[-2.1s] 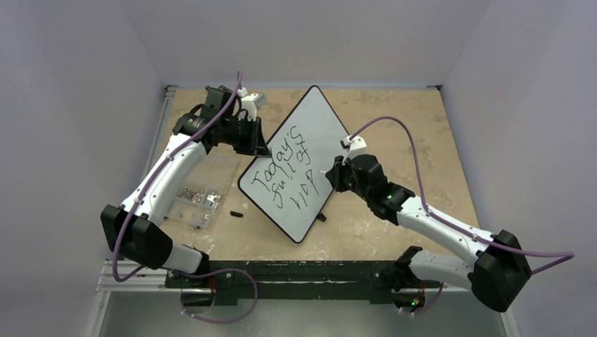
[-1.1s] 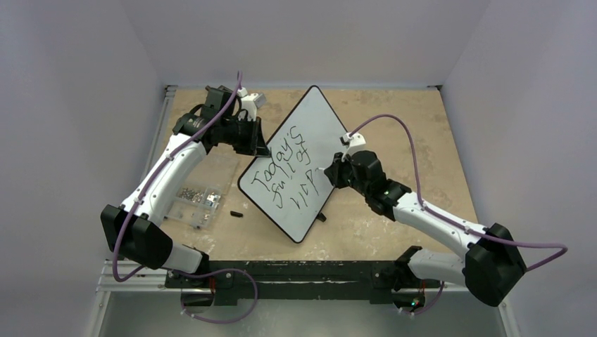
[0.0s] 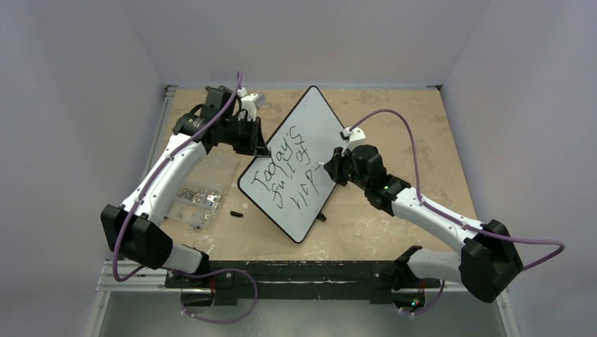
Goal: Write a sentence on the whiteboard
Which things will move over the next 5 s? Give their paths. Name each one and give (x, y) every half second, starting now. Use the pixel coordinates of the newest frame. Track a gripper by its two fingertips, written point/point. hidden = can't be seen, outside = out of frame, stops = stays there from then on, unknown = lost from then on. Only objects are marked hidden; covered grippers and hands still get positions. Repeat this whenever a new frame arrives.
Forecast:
white marker pen: (329, 167) (329, 172) (332, 175) (335, 176) (337, 168) (335, 161) (327, 177) (318, 190) (314, 198) stops
robot's right gripper: (325, 165)/(327, 165) (325, 171)/(327, 170) (326, 175)/(328, 174) (332, 176)/(334, 176) (332, 164)/(334, 163) (333, 155)/(335, 155) (323, 176)/(325, 175) (311, 191)/(313, 190) (311, 199)/(312, 197) stops

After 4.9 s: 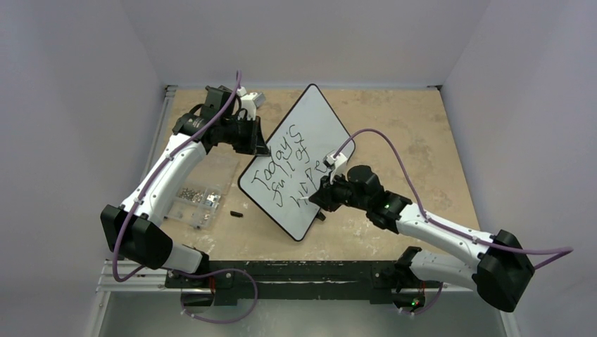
white marker pen: (314, 198) (312, 195) (312, 190) (313, 190) (314, 192) (317, 190) stops
robot's right gripper: (310, 197)/(312, 196) (307, 193)/(309, 192) (308, 188)/(310, 186) (310, 187)/(311, 186) (310, 189)/(312, 188) (313, 188)/(315, 187) stops

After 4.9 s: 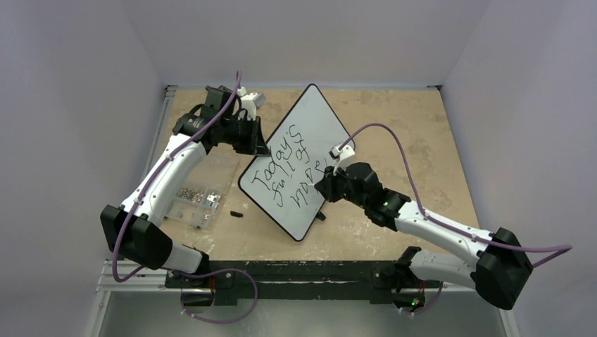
white marker pen: (320, 187) (321, 189) (319, 184) (327, 168) (335, 163) (337, 165) (336, 167) stops
robot's left gripper: (268, 153)/(268, 153) (268, 153)/(268, 153) (268, 153)/(268, 153) (268, 153)/(269, 153) (269, 151)/(270, 151) (266, 151)/(268, 151) (264, 153)/(267, 154) (262, 161)/(264, 162) (255, 169)/(262, 171) (254, 169)/(262, 172) (250, 173)/(265, 178)
robot's right gripper: (316, 185)/(318, 184) (317, 186)/(319, 185) (316, 188)/(318, 187) (324, 164)/(326, 163) (335, 158)/(337, 157) (335, 162)/(337, 161) (333, 164)/(335, 164) stops

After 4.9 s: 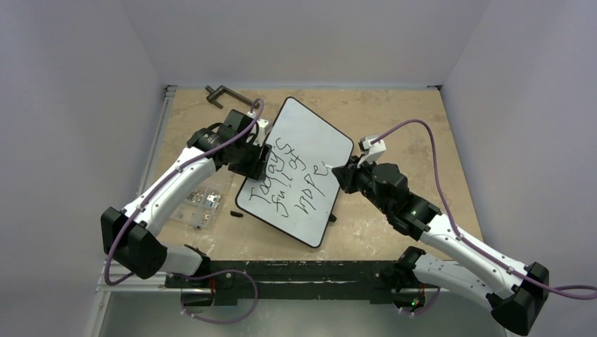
black-framed whiteboard: (297, 172) (297, 172) (297, 172) (303, 174) (312, 176) (328, 178) stops
robot's left gripper: (250, 173)/(265, 178) (237, 154)/(252, 158) (227, 157)/(239, 159) (246, 157)/(258, 159) (264, 155)/(276, 158) (285, 150)/(296, 154) (246, 166)/(265, 168) (225, 208)/(241, 201) (219, 218)/(231, 201) (224, 219)/(232, 205) (229, 217)/(234, 207)

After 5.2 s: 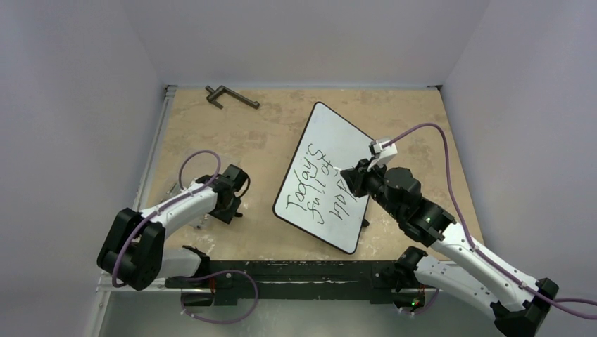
white marker pen: (344, 172) (345, 172) (334, 170) (311, 167) (291, 163) (281, 161) (279, 159) (277, 157) (276, 157) (274, 156) (270, 154)
black marker cap: (236, 214) (237, 210) (231, 195) (230, 179) (241, 167) (250, 158) (254, 153) stops
robot's left gripper: (229, 217)/(233, 210) (232, 211)/(232, 210) (224, 193)/(225, 192) (219, 176)/(220, 174) (238, 164)/(238, 163) (245, 156)/(245, 155) (249, 150)/(249, 149) stops
robot's right gripper: (343, 170)/(345, 170) (343, 169)/(345, 168) (337, 168)/(339, 166) (308, 166)/(309, 164) (285, 163)/(287, 161) (280, 161)/(281, 159) (276, 159)/(278, 157) (276, 157)/(277, 155) (274, 156)/(276, 154) (273, 155)/(275, 153) (268, 153)/(270, 151)

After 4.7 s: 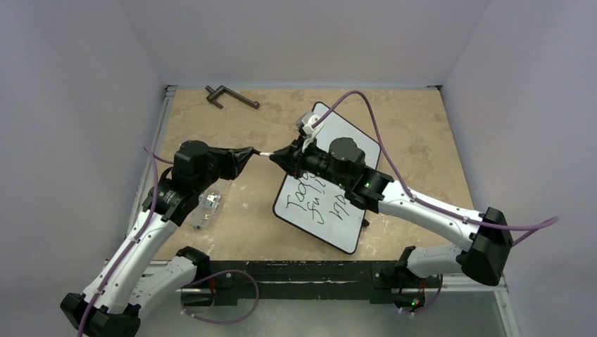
white marker pen: (273, 155) (268, 153) (260, 150) (252, 146) (246, 141) (242, 138) (248, 141) (256, 145) (255, 151) stops
black marker cap: (256, 152) (253, 148) (246, 144) (237, 141) (230, 139) (225, 135) (232, 138) (240, 142) (240, 147) stops
robot's left gripper: (251, 151)/(251, 150) (250, 148)/(250, 147) (244, 145)/(244, 144) (237, 143)/(237, 142) (235, 138)/(234, 137) (233, 140)/(233, 139) (240, 155)/(238, 146) (238, 157)/(237, 147) (243, 153)/(242, 146) stops
robot's right gripper: (271, 155)/(273, 153) (266, 152)/(268, 150) (256, 147)/(258, 145) (248, 144)/(250, 142) (237, 137)/(239, 136) (235, 136)/(238, 135) (245, 138)/(247, 137) (254, 140)/(256, 139) (251, 150)/(253, 149) (249, 154)/(251, 152) (244, 166)/(261, 148)

